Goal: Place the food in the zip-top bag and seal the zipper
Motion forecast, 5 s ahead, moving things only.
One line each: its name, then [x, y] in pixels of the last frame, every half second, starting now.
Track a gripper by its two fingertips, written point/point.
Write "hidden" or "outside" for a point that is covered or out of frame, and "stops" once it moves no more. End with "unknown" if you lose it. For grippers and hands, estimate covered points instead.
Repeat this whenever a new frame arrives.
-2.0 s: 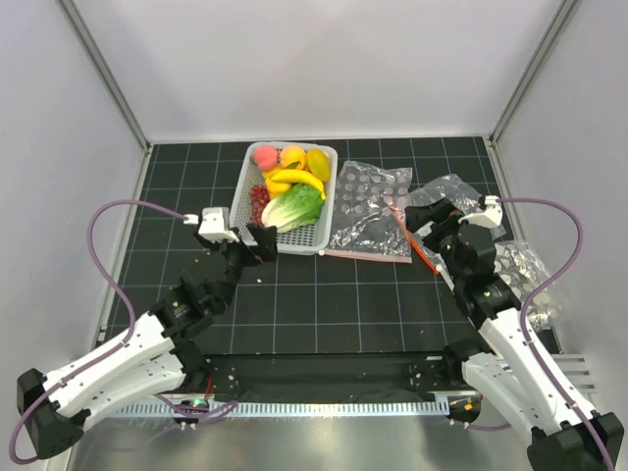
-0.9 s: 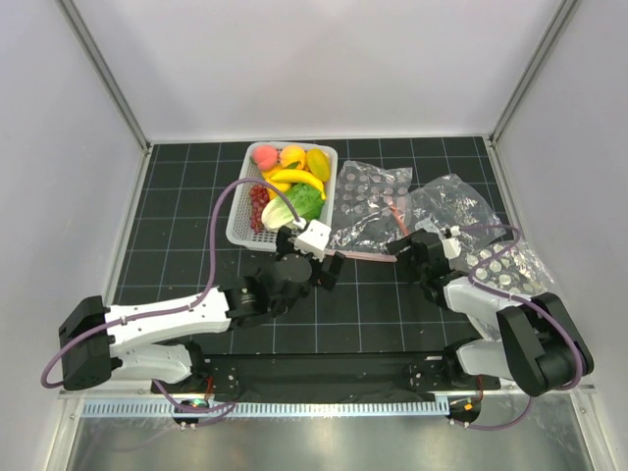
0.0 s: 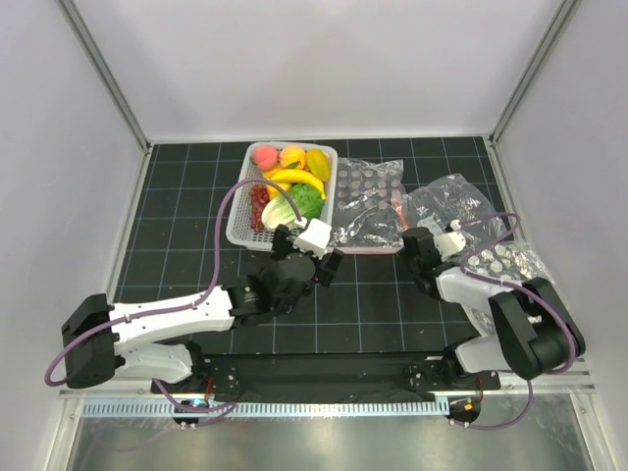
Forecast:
dotted zip-top bag with pink zipper: [367, 206] [367, 206] [367, 203] [367, 198] [367, 194] [367, 192] [368, 189] [368, 186] [368, 182] [372, 177] [404, 181]
robot's left gripper: [296, 238]/[331, 254] [300, 237]/[334, 253] [293, 234]/[329, 248] [287, 231]/[325, 244] [288, 232]/[325, 245] [288, 232]/[325, 245] [287, 232]/[325, 245] [286, 232]/[323, 245] [284, 232]/[322, 245] [285, 233]/[322, 246] [299, 237]/[334, 256]
robot's right gripper: [406, 250]/[406, 250] [388, 234]/[402, 252] [358, 232]/[369, 250] [372, 229]/[376, 235] [382, 218]/[386, 223] [362, 222]/[372, 238] [368, 219]/[374, 232] [371, 217]/[375, 228] [369, 207]/[372, 217] [373, 204]/[373, 204] [404, 190]/[404, 190]

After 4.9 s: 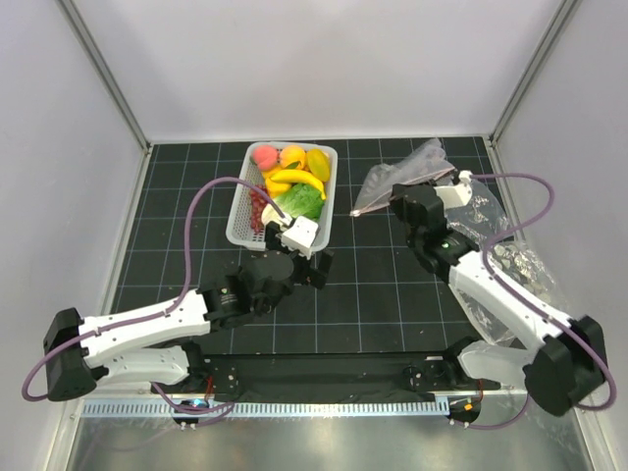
dotted zip-top bag with pink zipper: [404, 178] [404, 203] [377, 214] [374, 220] [369, 219] [366, 220] [361, 221] [357, 222] [357, 221] [359, 220] [388, 213]
robot's left gripper: [295, 237]/[330, 255] [332, 230]/[363, 256] [340, 238]/[368, 264] [347, 241]/[357, 248] [339, 230]/[339, 230] [330, 228]/[330, 228] [321, 223]/[321, 223] [315, 222]/[315, 222] [312, 220]/[312, 220] [317, 224]/[317, 224] [336, 231]/[357, 238]
robot's right gripper: [398, 187]/[398, 187] [406, 213]/[406, 213] [378, 228]/[378, 228] [369, 232]/[369, 232] [362, 224]/[373, 237] [351, 223]/[370, 239] [346, 221]/[371, 235] [347, 222]/[372, 234] [352, 223]/[376, 237] [370, 227]/[372, 228] [371, 195]/[372, 195]

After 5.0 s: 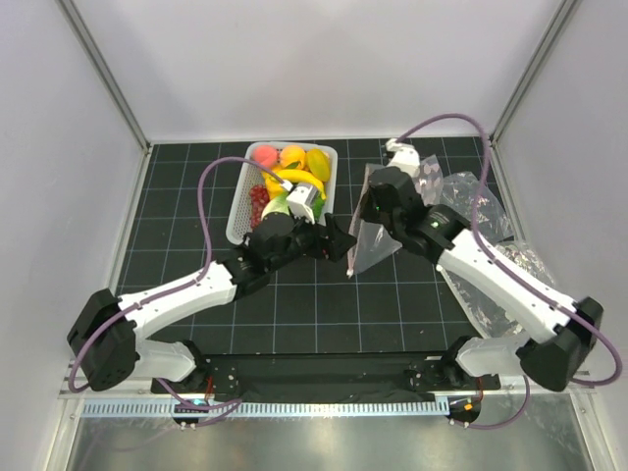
dotted zip-top bag with pink zipper: [391, 212] [378, 230] [368, 232] [365, 229] [366, 229] [371, 228] [376, 226] [381, 226] [381, 229] stops
robot's left gripper: [332, 230]/[356, 238] [330, 235]/[338, 236] [324, 230]/[324, 230] [326, 235]/[326, 235] [324, 231]/[324, 231] [324, 235]/[324, 235] [316, 234]/[337, 236] [273, 212]/[304, 209] [262, 220]/[292, 225] [270, 207]/[296, 217] [286, 213]/[287, 214]
robot's right gripper: [364, 200]/[364, 200] [346, 222]/[346, 222] [323, 241]/[346, 236] [328, 236]/[342, 233] [342, 228]/[342, 228] [361, 224]/[361, 223] [367, 220]/[368, 220] [361, 221]/[362, 221] [357, 223]/[357, 223] stops

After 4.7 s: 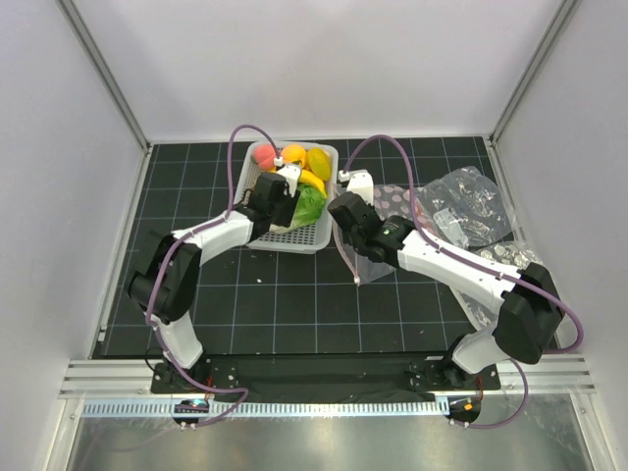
dotted zip-top bag with pink zipper: [381, 231] [384, 233] [388, 235] [392, 237] [396, 240] [399, 242] [403, 244] [407, 247] [408, 246] [405, 245] [399, 245]
green lettuce: [297, 208] [305, 213] [313, 217] [321, 222] [328, 226] [336, 231] [344, 235] [352, 240] [359, 251] [361, 260] [358, 261]
yellow starfruit: [318, 164] [317, 168] [317, 172] [316, 177] [315, 181] [315, 185] [314, 190] [313, 194] stops
robot's left gripper: [279, 210]/[291, 214] [290, 214]/[292, 214] [287, 215]/[289, 215] [295, 225]/[296, 225] [315, 220]/[315, 220] [330, 219]/[331, 220] [335, 229]/[337, 229] [335, 236]/[337, 237] [343, 256]/[344, 257] [344, 260]/[345, 261] [346, 266]/[347, 267]
robot's right gripper: [354, 226]/[354, 226] [355, 226]/[355, 226] [356, 227]/[356, 227] [360, 226]/[360, 226] [348, 226]/[349, 226] [359, 222]/[359, 222] [374, 230]/[374, 230] [380, 222]/[380, 222] [368, 226]/[368, 226] [357, 226]/[357, 226] [356, 227]/[357, 227]

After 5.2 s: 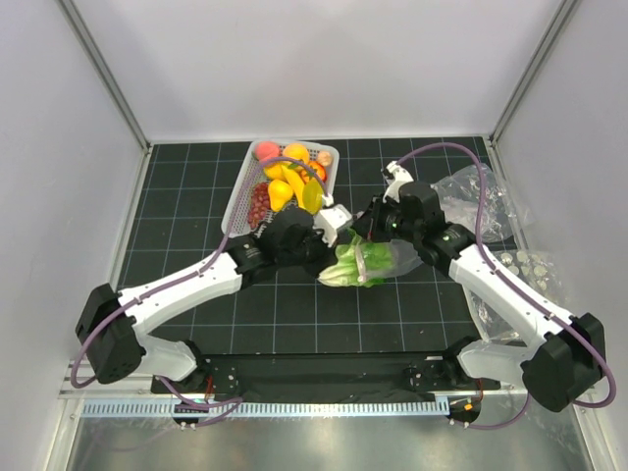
dotted zip-top bag with pink zipper: [396, 245] [399, 238] [392, 241] [379, 251] [373, 257] [377, 258] [374, 261] [358, 266] [348, 272] [346, 271] [349, 267]
green lettuce: [357, 262] [331, 233] [329, 216] [342, 208] [349, 207] [349, 214] [337, 222] [308, 220] [288, 210] [296, 205] [307, 202]
robot's left gripper: [335, 258]/[336, 259] [305, 228]/[306, 228] [294, 222]/[295, 223] [311, 223]/[312, 224] [327, 210]/[343, 221] [335, 225]/[356, 247] [336, 231]/[346, 243] [302, 232]/[312, 248] [303, 217]/[312, 234] [311, 207]/[320, 226] [326, 208]/[336, 224]
robot's right gripper: [352, 227]/[353, 227] [383, 211]/[383, 211] [352, 226]/[352, 226] [328, 235]/[329, 235] [342, 230]/[342, 230] [339, 238]/[339, 238] [336, 239]/[336, 239] [327, 235]/[327, 235] [315, 243]/[315, 243] [304, 239]/[304, 239] [310, 236]/[310, 237]

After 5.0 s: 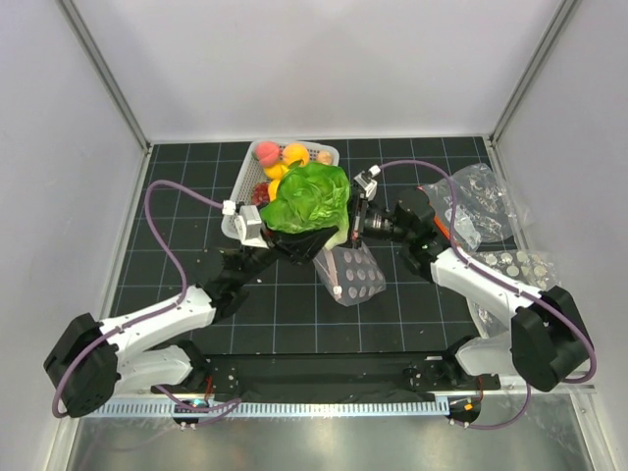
dotted zip-top bag with pink zipper: [349, 267] [348, 268] [347, 265] [353, 254] [370, 229] [379, 217] [380, 220] [380, 228] [379, 247] [379, 259] [381, 262]
green lettuce: [308, 202] [304, 200] [305, 193] [311, 194] [325, 205] [332, 214] [333, 220] [331, 217] [326, 207] stops
robot's left gripper: [326, 208]/[335, 224] [325, 206]/[335, 222] [324, 196]/[334, 211] [327, 195]/[336, 210] [339, 210]/[347, 224] [343, 219]/[350, 232] [345, 223]/[351, 239] [340, 222]/[348, 235] [328, 211]/[338, 217] [338, 215]/[350, 219] [338, 220]/[353, 221]
robot's right gripper: [311, 236]/[311, 236] [320, 236]/[320, 236] [323, 223]/[323, 224] [330, 222]/[330, 222] [348, 196]/[348, 196] [349, 194]/[349, 194] [353, 208]/[353, 208] [349, 211]/[352, 212] [347, 229]/[349, 230] [353, 227]/[353, 227] [354, 232]/[354, 233]

